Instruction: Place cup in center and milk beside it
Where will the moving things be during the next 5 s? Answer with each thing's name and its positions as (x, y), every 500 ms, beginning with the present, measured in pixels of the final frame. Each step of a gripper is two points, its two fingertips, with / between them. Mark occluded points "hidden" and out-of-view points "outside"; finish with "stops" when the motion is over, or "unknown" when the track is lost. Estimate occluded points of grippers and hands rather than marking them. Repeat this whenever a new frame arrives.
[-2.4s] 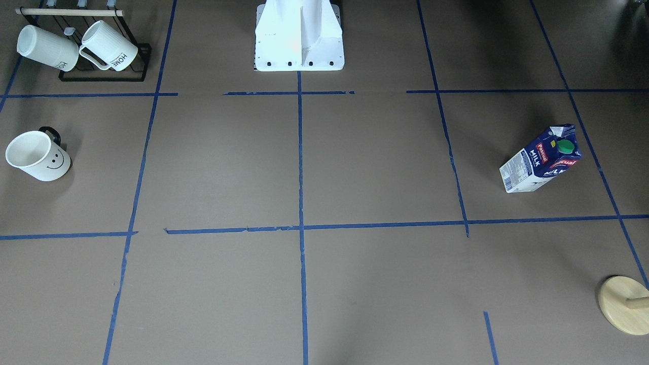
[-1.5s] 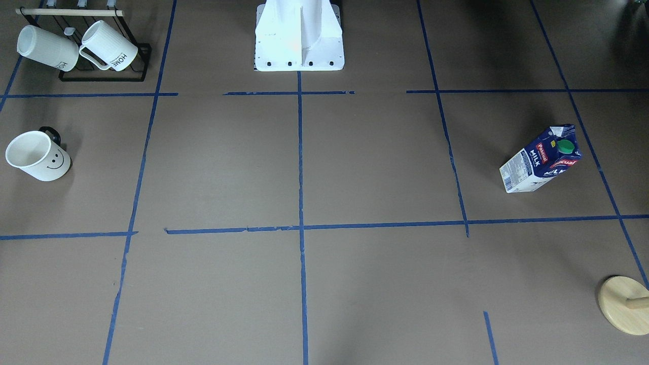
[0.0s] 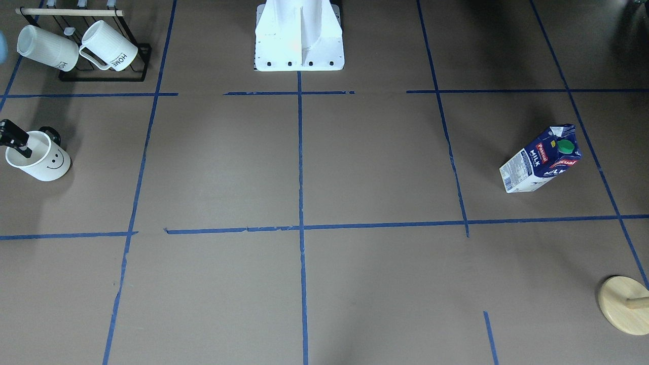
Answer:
white mug with black handle: (39, 154) (46, 156) (53, 158) (81, 163) (186, 182) (265, 197) (272, 197) (279, 198) stops
robot's left gripper: outside/(647, 112) outside/(647, 112) outside/(647, 112) outside/(648, 113) outside/(647, 113) outside/(644, 113) outside/(643, 113) outside/(643, 113) outside/(643, 113) outside/(645, 116) outside
robot's right gripper: (31, 160)/outside (36, 165)/(17, 167) (33, 166)/(31, 166) (72, 188)/(70, 188) (179, 207)/(177, 208) (254, 211)/(252, 212) (267, 208)/(265, 208) (274, 213)/(262, 212) (284, 209)/(246, 207) (213, 202)/(165, 201) (42, 199)/outside

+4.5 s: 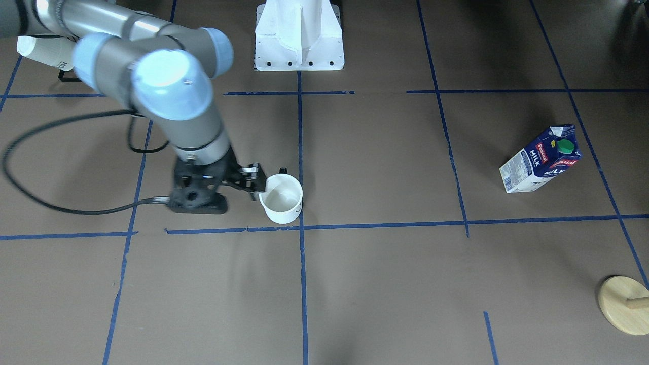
blue and white milk carton: (540, 160) (540, 160) (540, 160) (540, 160) (540, 160) (540, 160) (540, 161) (537, 161) (470, 168) (404, 175) (349, 182)
robot's left gripper: outside/(645, 115) outside outside outside/(637, 127) (615, 138)/(578, 135) (584, 145)/(548, 144) (570, 151)/(535, 151) (556, 159)/(533, 158) (527, 166)/(509, 166) (419, 167)/(399, 168) (347, 181)/(327, 183)
robot's right gripper: (222, 202)/(175, 201) (55, 200)/outside outside outside stops

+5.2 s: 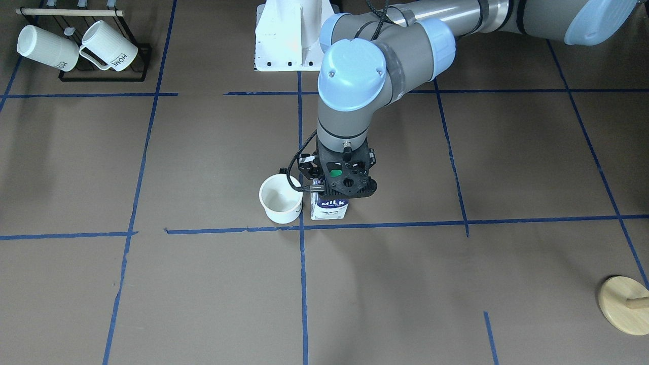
robot's left gripper: (341, 183)/(322, 185) (344, 181)/(312, 183) (357, 175)/(314, 176) (466, 156)/(420, 151) (621, 151)/(577, 141) outside/(639, 124) outside/(642, 118) outside/(644, 116) stops

